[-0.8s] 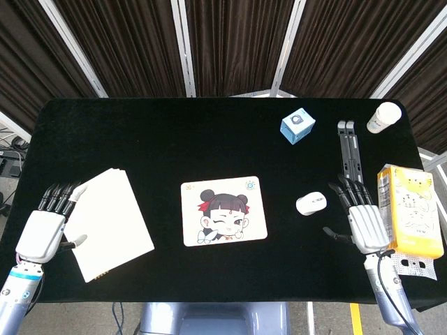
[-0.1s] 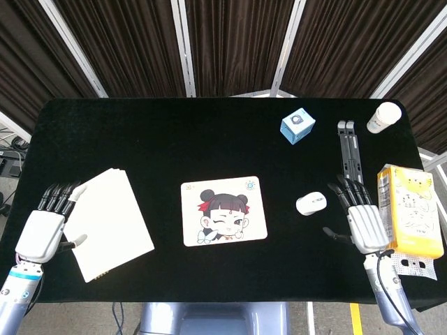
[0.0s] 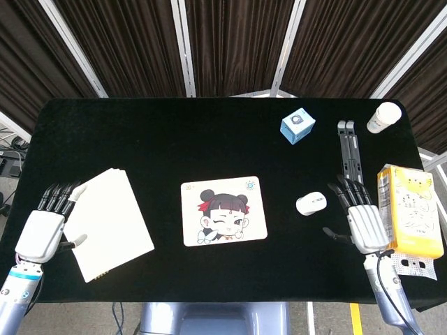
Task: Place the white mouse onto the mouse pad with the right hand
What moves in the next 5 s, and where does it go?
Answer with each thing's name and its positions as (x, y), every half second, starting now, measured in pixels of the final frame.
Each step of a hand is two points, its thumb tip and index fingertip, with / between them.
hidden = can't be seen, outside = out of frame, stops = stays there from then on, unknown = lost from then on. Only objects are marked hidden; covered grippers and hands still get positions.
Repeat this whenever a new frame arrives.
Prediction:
white computer mouse: (311, 203) (311, 203) (311, 203) (311, 203) (311, 203) (310, 201) (308, 199) (304, 197) (281, 194) (254, 195) (233, 201)
left robot hand: (86, 236)/(85, 186) (87, 236)/(87, 185) (88, 236)/(89, 184) (87, 233)/(86, 182) (86, 229)/(83, 178) (86, 227)/(84, 177) (88, 228)/(86, 177) (88, 228)/(85, 177) (88, 229)/(87, 178) stops
right robot hand: (323, 228)/(329, 184) (321, 224)/(323, 182) (320, 220)/(316, 180) (319, 216)/(309, 181) (313, 214)/(303, 183) (311, 212)/(300, 183) (311, 210)/(302, 186) (306, 210)/(298, 186) (286, 205)/(273, 184) (260, 204)/(243, 186) (240, 212)/(219, 196)

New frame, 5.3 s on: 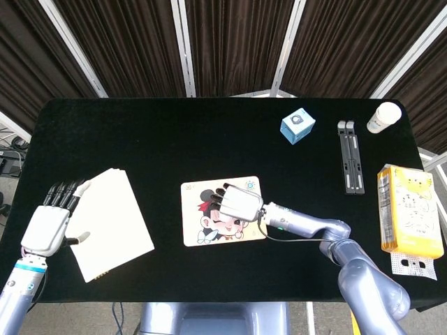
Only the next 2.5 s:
white computer mouse: (226, 207) (222, 214) stops
right robot hand: (233, 217)/(211, 203) (230, 222)/(205, 214) (230, 225)/(205, 221) (230, 226)/(206, 220) (230, 223)/(201, 208) (234, 208)/(212, 187)

